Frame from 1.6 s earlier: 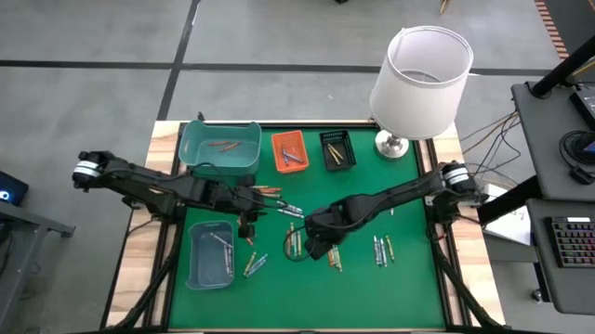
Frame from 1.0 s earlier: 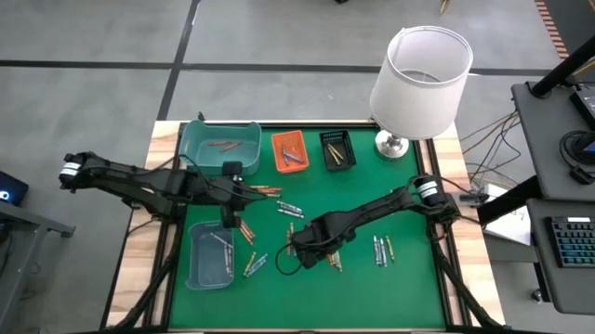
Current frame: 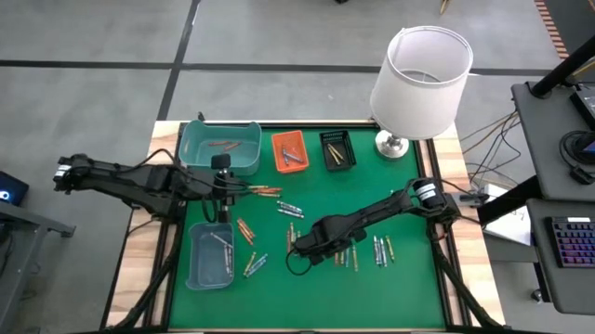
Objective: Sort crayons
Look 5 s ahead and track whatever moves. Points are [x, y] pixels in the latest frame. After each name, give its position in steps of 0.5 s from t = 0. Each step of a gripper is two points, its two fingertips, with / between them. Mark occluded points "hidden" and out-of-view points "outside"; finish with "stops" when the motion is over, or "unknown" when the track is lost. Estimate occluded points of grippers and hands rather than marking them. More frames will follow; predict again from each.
orange crayon: [336, 253] [337, 253] [333, 249] [308, 229] [283, 211] [279, 202] [277, 196] [276, 171] [247, 157] [229, 148] hidden
robot's left gripper: [252, 186]/[252, 191] [253, 187]/[254, 193] [265, 206]/[264, 212] [267, 204]/[267, 210] [275, 208]/[273, 218] [287, 199]/[287, 212] [293, 199]/[293, 200] [277, 171]/[277, 171] [239, 129]/[239, 130] [221, 144]/[221, 144] [219, 140]/[220, 141]
robot's right gripper: [335, 248]/[340, 245] [332, 248]/[336, 246] [331, 241]/[331, 241] [305, 209]/[305, 209] [283, 210]/[283, 210] [281, 201]/[281, 201] [281, 198]/[281, 197] [285, 164]/[287, 154] [289, 138]/[293, 129] [287, 138]/[291, 129] [276, 156]/[278, 148]

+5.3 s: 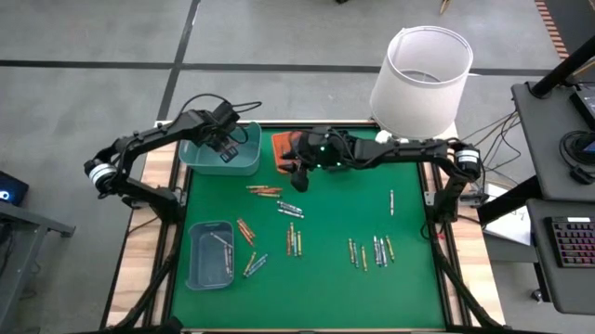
orange crayon: hidden hidden [258, 131] [267, 134] [256, 140] [238, 147] stops
white crayon: [391, 202] [391, 202] [391, 202] [391, 202] [391, 202] [376, 200] [337, 194] [298, 188] [258, 192] [223, 211] [213, 225]
robot's left gripper: [219, 139]/[220, 142] [234, 139]/[237, 142] [261, 122]/[262, 126] [268, 130]/[270, 135] [272, 129]/[273, 134] [277, 131]/[278, 135] [280, 144]/[281, 148] [243, 147]/[242, 152] [233, 162]/[231, 168] stops
robot's right gripper: [279, 165]/[281, 158] [303, 178]/[306, 173] [356, 207]/[359, 202] [390, 203]/[392, 202] [388, 205]/[395, 202] [386, 203]/[387, 203] [357, 190]/[357, 190] [300, 179]/[300, 178] [251, 195]/[251, 195] [224, 214]/[224, 213] [217, 230]/[217, 229]

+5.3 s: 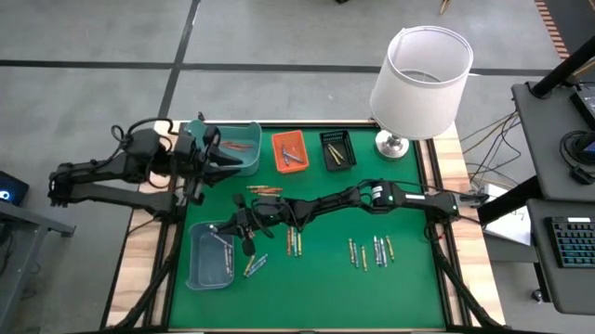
white crayon: [213, 229] [209, 248] [225, 258] stops
robot's left gripper: [242, 163]/[240, 168] [245, 164]/[243, 169] [249, 171]/[247, 176] [258, 177]/[258, 182] [268, 193]/[268, 197] [270, 199]/[269, 204] [273, 192]/[273, 196] [270, 195]/[270, 199] [274, 194]/[274, 198] [274, 195]/[274, 199] [270, 197]/[270, 201]
robot's right gripper: [217, 231]/[217, 230] [219, 236]/[217, 226] [239, 235]/[237, 224] [309, 235]/[307, 225] [326, 220]/[325, 210] [308, 196]/[310, 185] [305, 176]/[307, 165] stops

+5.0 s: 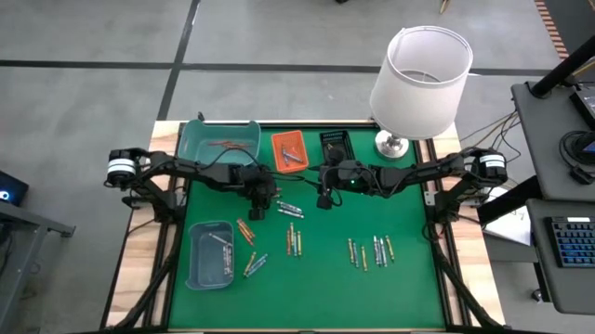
yellow crayon: [269, 195] [269, 195] [269, 195] [268, 197] [268, 199] [267, 198] [267, 194] [271, 183] [276, 178] [280, 178] hidden
robot's left gripper: [270, 197]/[270, 201] [270, 195]/[270, 199] [270, 193]/[270, 197] [269, 197]/[269, 201] [266, 199]/[267, 202] [266, 201]/[266, 201] [266, 196]/[266, 196] [274, 182]/[274, 182] [274, 180]/[274, 180] [283, 181]/[283, 181] [282, 178]/[282, 182]
robot's right gripper: [305, 179]/[307, 169] [304, 179]/[307, 169] [304, 179]/[307, 169] [304, 179]/[307, 169] [304, 179]/[307, 169] [304, 179]/[307, 169] [304, 181]/[307, 171] [296, 185]/[298, 174] [289, 178]/[292, 167] [282, 181]/[283, 170] [279, 174]/[279, 173]

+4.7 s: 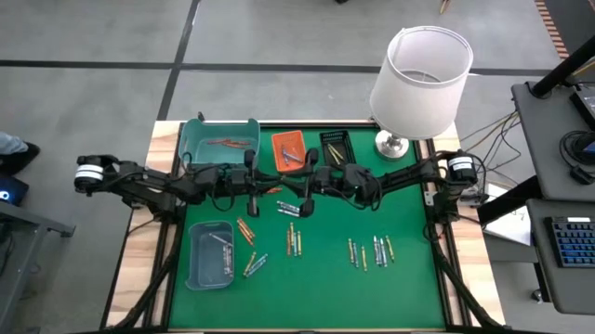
yellow crayon: [281, 177] hidden hidden hidden hidden hidden [335, 152] stops
robot's left gripper: [282, 180]/[282, 180] [281, 172]/[282, 181] [266, 149]/[273, 157] [268, 154]/[274, 163] [261, 161]/[266, 170] [269, 193]/[270, 202] [274, 198]/[275, 207] stops
robot's right gripper: [279, 177]/[280, 174] [288, 155]/[288, 155] [337, 140]/[338, 140] [330, 144]/[336, 141] [324, 151]/[330, 147] [323, 154]/[328, 150] [311, 165]/[315, 160] [326, 222]/[328, 217] [341, 236]/[345, 232] [327, 243]/[333, 240] [347, 241]/[353, 237]

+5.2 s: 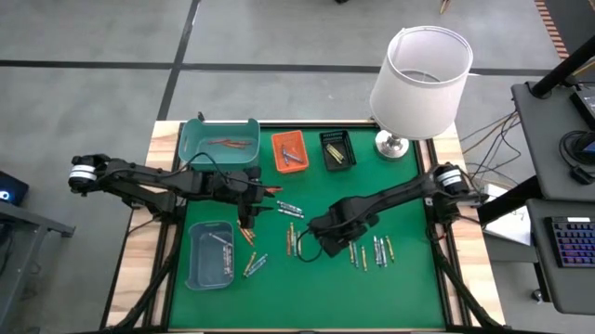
robot's left gripper: [275, 198]/[274, 208] [275, 197]/[275, 207] [276, 197]/[275, 207] [276, 197]/[275, 207] [276, 195]/[276, 205] [276, 195]/[276, 205] [277, 195]/[277, 204] [277, 195]/[277, 204] [277, 195]/[277, 204] [281, 191]/[280, 202] [280, 172]/[282, 182]
robot's right gripper: [347, 242]/[353, 238] [348, 243]/[353, 238] [345, 242]/[349, 238] [343, 240]/[344, 239] [337, 235]/[338, 234] [343, 241]/[345, 239] [345, 247]/[350, 242] [343, 248]/[345, 245] [339, 241]/[340, 240] [332, 165]/[332, 165] [332, 136]/[332, 136]

